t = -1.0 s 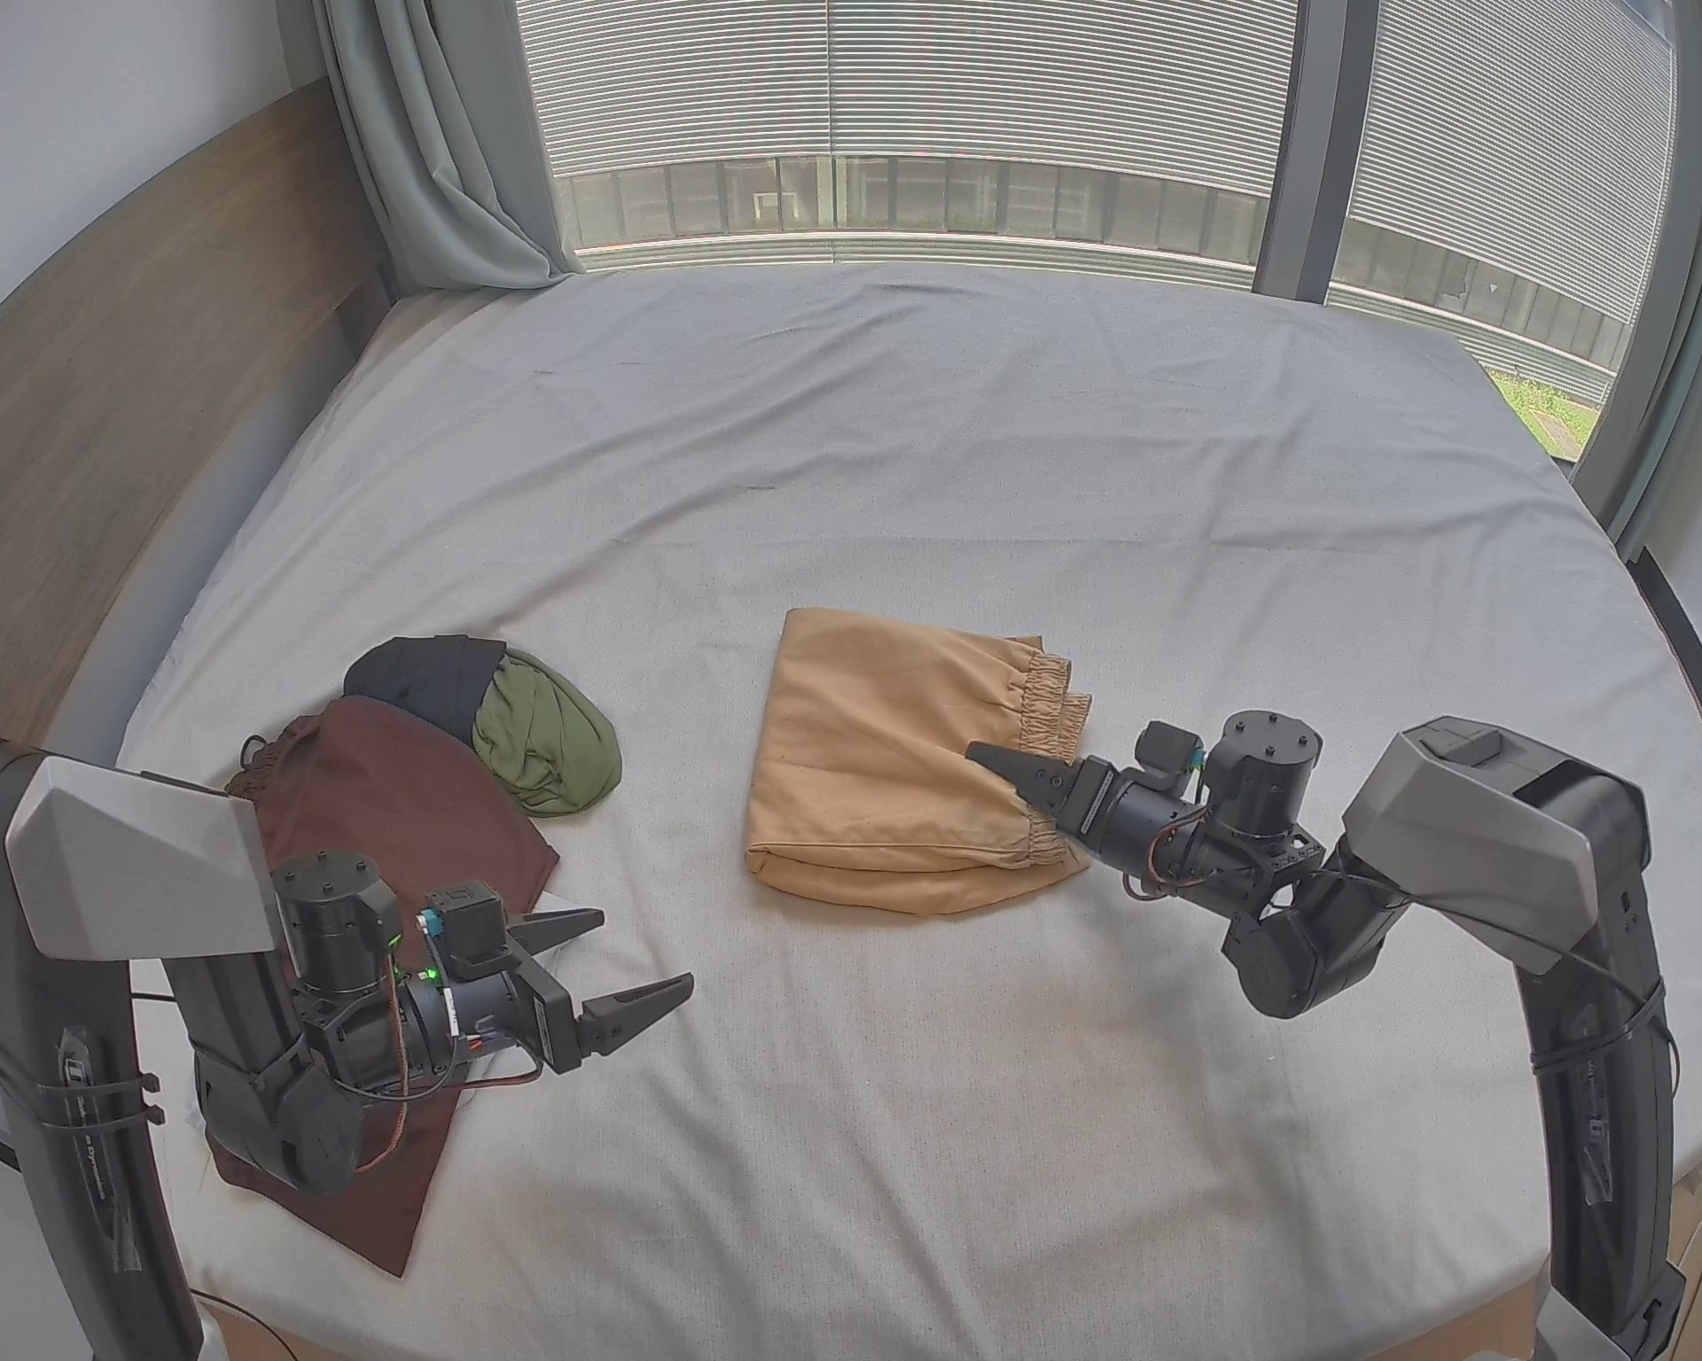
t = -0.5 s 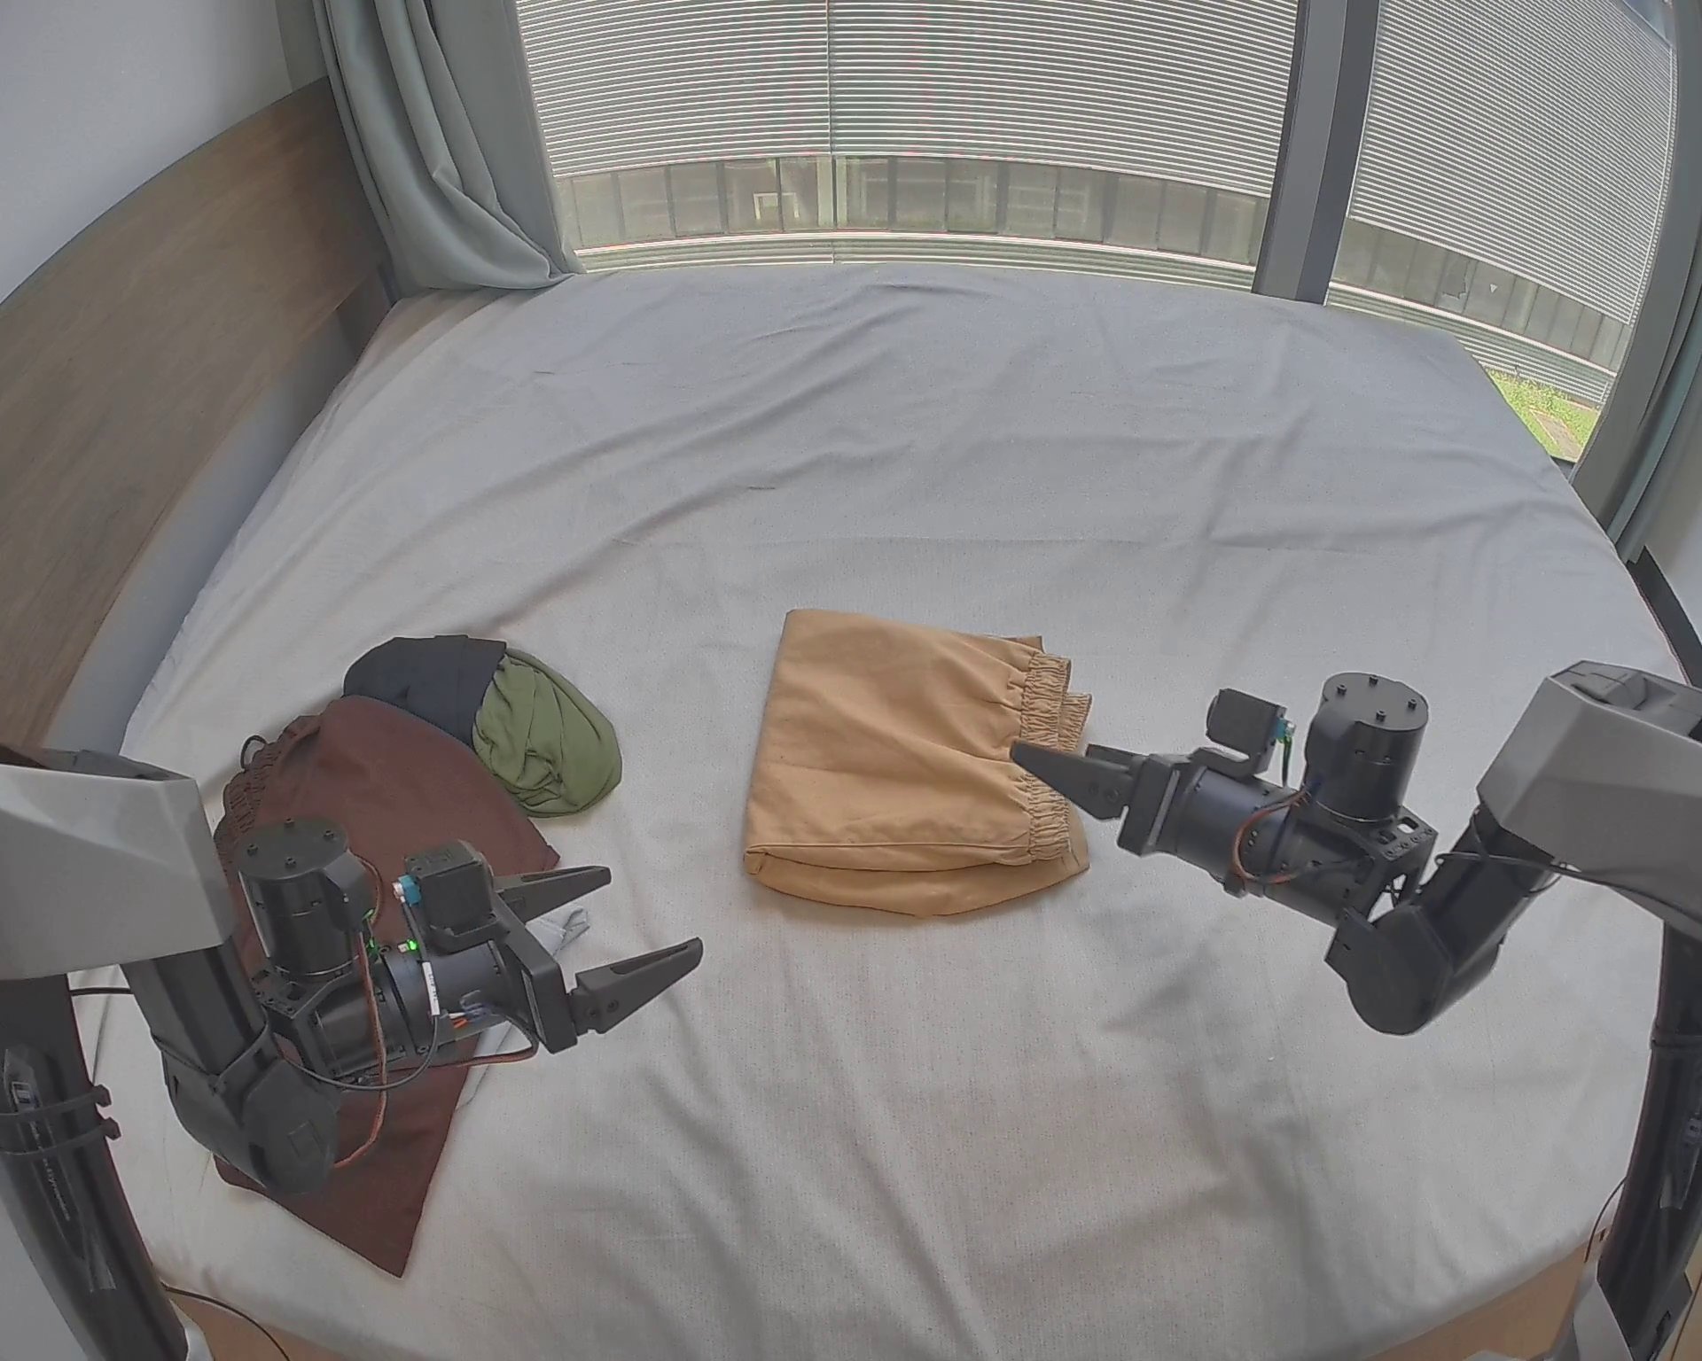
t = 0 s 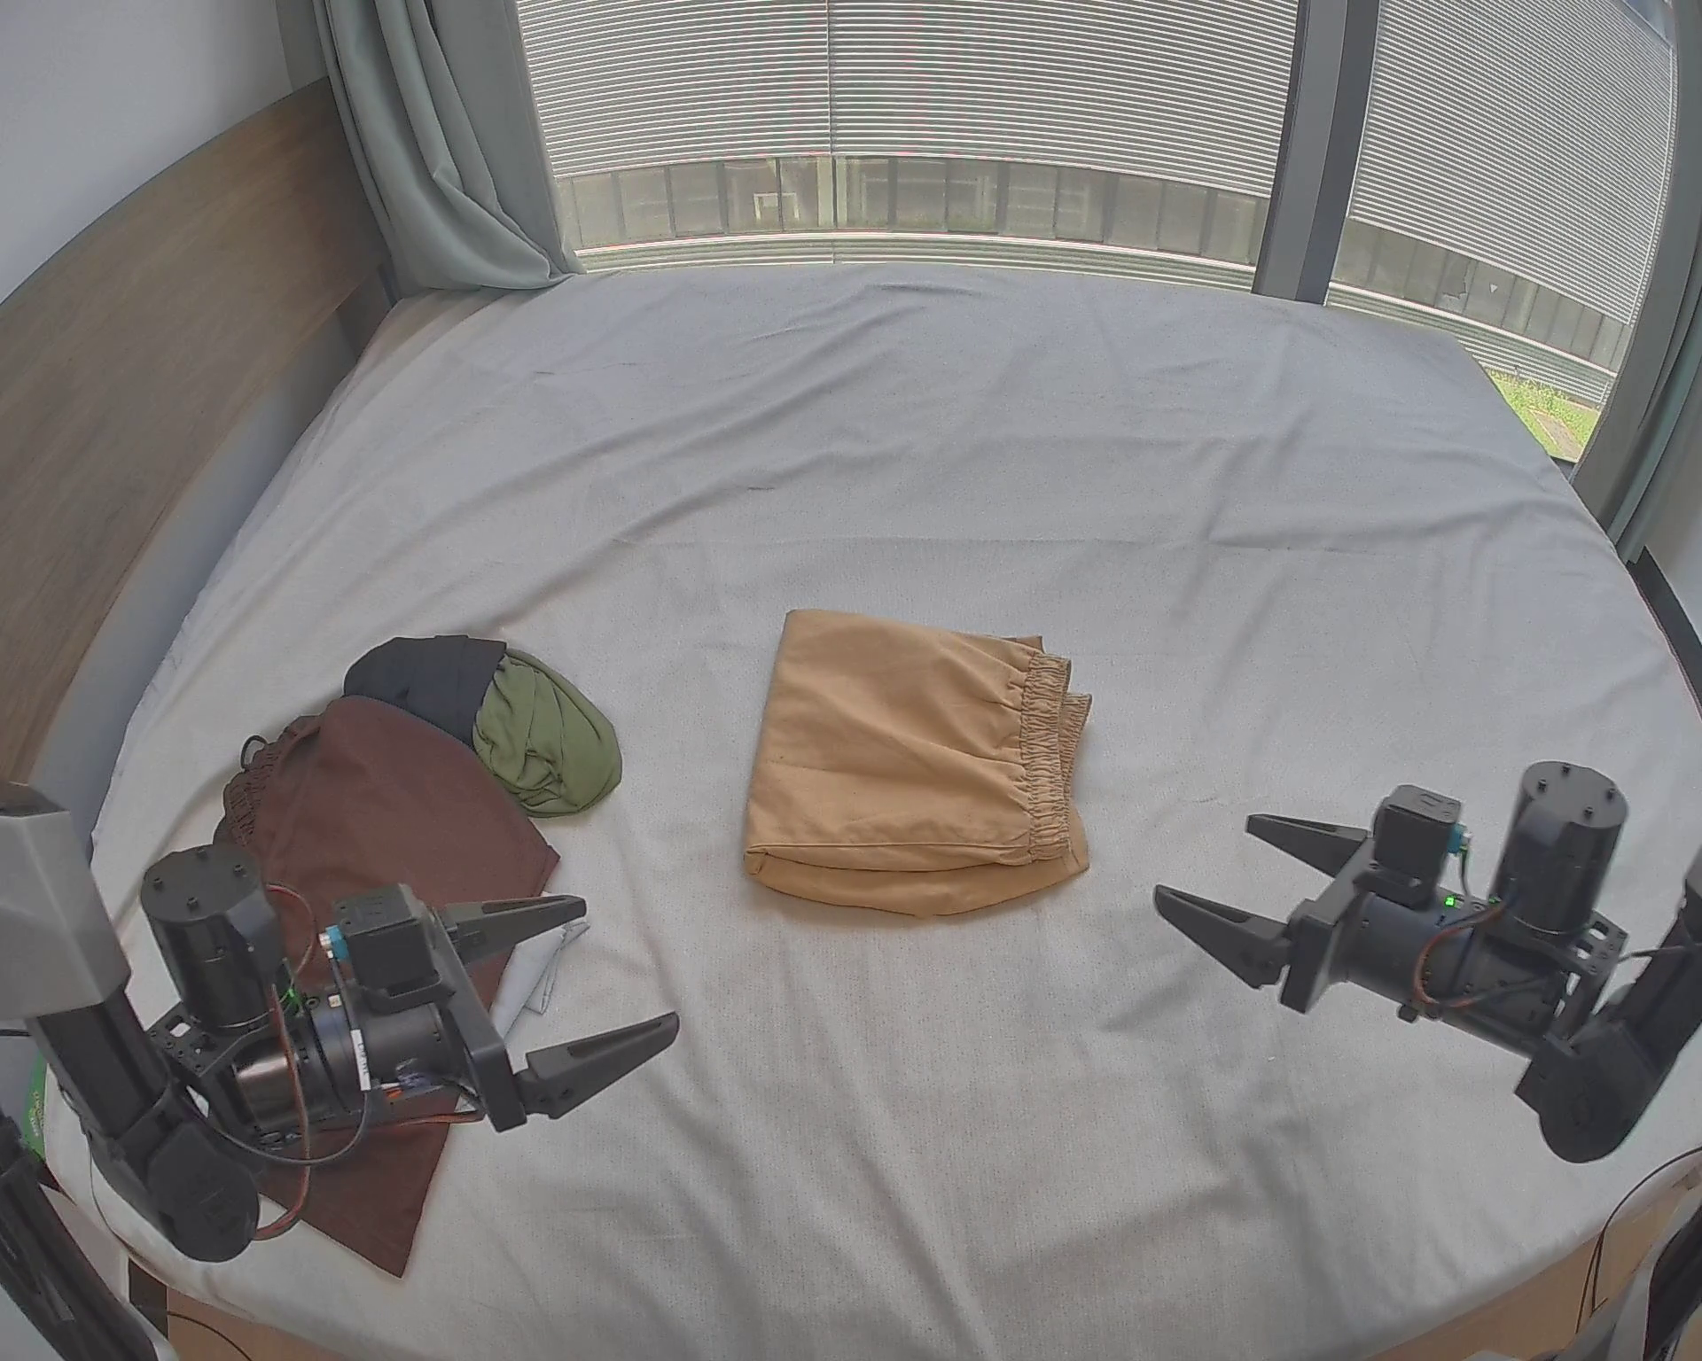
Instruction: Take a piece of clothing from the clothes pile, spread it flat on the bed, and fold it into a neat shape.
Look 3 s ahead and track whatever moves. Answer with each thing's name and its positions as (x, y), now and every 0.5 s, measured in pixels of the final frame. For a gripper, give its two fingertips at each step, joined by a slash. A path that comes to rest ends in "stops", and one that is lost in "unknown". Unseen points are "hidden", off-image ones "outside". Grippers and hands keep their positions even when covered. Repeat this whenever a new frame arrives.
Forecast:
robot's left gripper: (583, 910)/(672, 1022) (435, 853)/(534, 1033) (248, 849)/(347, 1016) (207, 1097)/(321, 1284) (132, 1153)/(257, 1269) (73, 1139)/(193, 1204) (73, 1139)/(193, 1204)
robot's right gripper: (1158, 886)/(1250, 817) (1450, 836)/(1529, 752) (1647, 960)/outside (1629, 1130)/outside (1618, 1124)/outside (1596, 1147)/(1688, 1078) (1596, 1147)/(1687, 1078)

